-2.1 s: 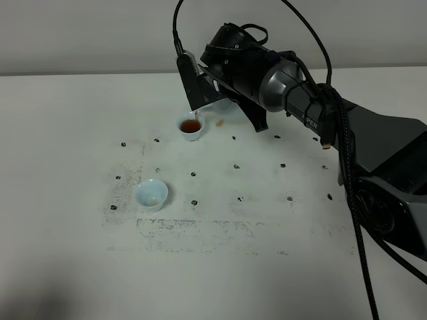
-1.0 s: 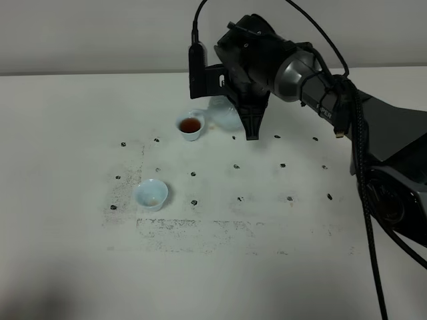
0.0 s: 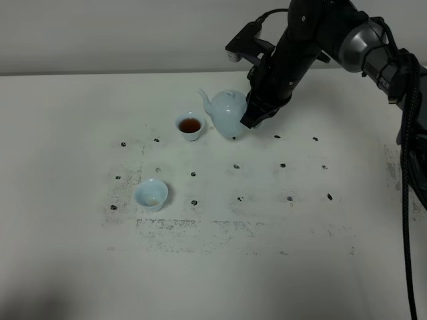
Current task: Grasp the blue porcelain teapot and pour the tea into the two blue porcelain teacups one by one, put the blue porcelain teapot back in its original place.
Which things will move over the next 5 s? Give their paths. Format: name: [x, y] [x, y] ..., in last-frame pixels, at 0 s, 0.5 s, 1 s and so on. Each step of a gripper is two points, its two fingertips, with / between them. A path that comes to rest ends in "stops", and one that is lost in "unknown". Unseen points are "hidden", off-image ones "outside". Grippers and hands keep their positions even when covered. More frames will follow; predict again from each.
pale blue porcelain teapot: [230, 113] [233, 102] [237, 90] [240, 144] [219, 178] [208, 171] [201, 173] [193, 173] [188, 171] [186, 167] [187, 166]
black robot gripper: [254, 125]/[258, 120] [259, 115]/[263, 110] [264, 105]/[268, 100] [265, 159]/[270, 154] [242, 192]/[247, 187] [232, 183]/[236, 177] [228, 180]/[230, 174] [220, 177]/[221, 171] [215, 173]/[216, 166] [213, 166]/[213, 160] [214, 162]/[213, 156]

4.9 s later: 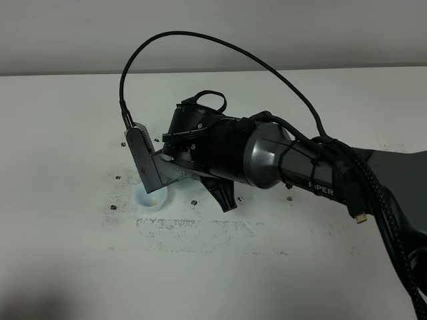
black robot gripper: [214, 163]/[213, 157] [213, 157]/[211, 151] [210, 156]/[208, 150] [208, 155]/[206, 149] [207, 157]/[205, 151] [206, 159]/[204, 153] [207, 159]/[204, 153] [204, 159]/[201, 153] stops

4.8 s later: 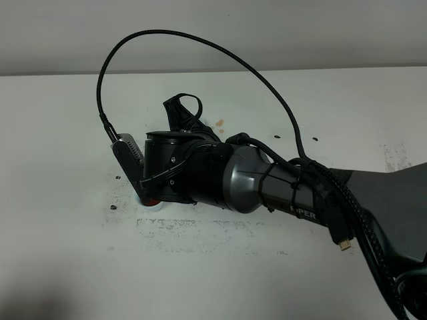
pale blue porcelain teapot: hidden hidden hidden hidden hidden [187, 161] [191, 167] [194, 160] [207, 137] [240, 143] [264, 167]
black robot gripper: [202, 158]/[199, 153] [202, 158]/[199, 153] [202, 158]/[199, 153] [201, 164]/[199, 159] [205, 170]/[205, 164] [209, 173]/[213, 168] [214, 180]/[219, 175] [217, 174]/[221, 168] [233, 153]/[238, 148] [266, 164]/[271, 159] [286, 192]/[292, 188]

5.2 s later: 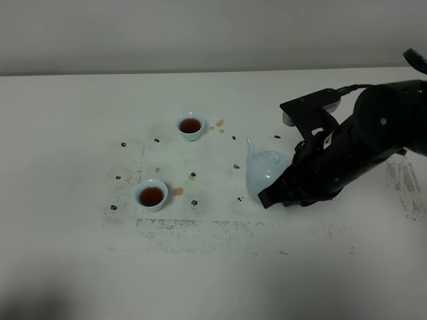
pale blue porcelain teapot: [270, 176] [277, 176] [285, 177] [292, 178] stops
black robot gripper: [289, 202]/[296, 198] [296, 203]/[303, 199] [304, 203]/[310, 199] [310, 204]/[316, 200] [309, 203]/[315, 199] [309, 202]/[315, 198] [311, 201]/[316, 197] [306, 208]/[323, 193] [301, 223]/[335, 190] [335, 188]/[366, 157] [369, 152]/[398, 125]

